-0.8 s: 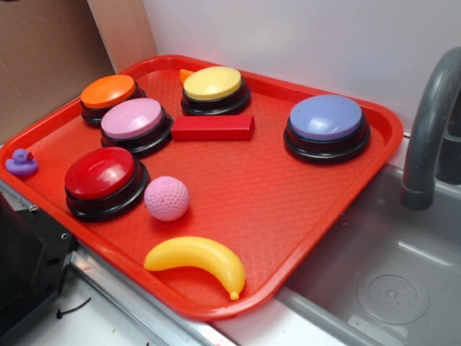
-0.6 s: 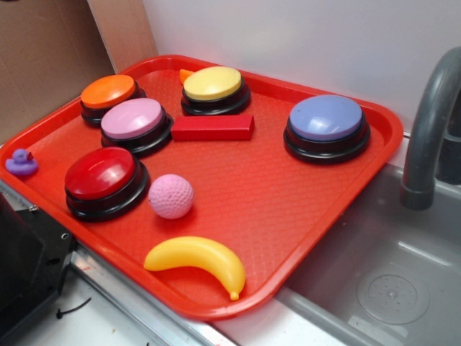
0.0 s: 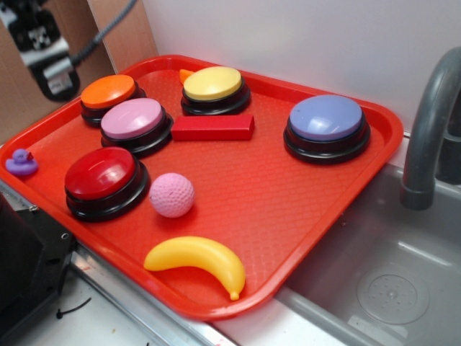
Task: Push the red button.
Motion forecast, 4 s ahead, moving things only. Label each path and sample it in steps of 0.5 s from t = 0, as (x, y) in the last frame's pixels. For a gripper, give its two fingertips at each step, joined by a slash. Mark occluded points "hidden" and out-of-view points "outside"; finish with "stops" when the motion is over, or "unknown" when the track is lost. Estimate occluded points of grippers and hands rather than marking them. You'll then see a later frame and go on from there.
robot's right gripper: (46, 65)/(68, 94) (105, 154)/(114, 192) (108, 154)/(116, 188) (93, 162)/(102, 195) (94, 162)/(103, 194) (77, 145)/(90, 176) (76, 122)/(92, 152) (66, 106)/(85, 136) (59, 86)/(79, 116)

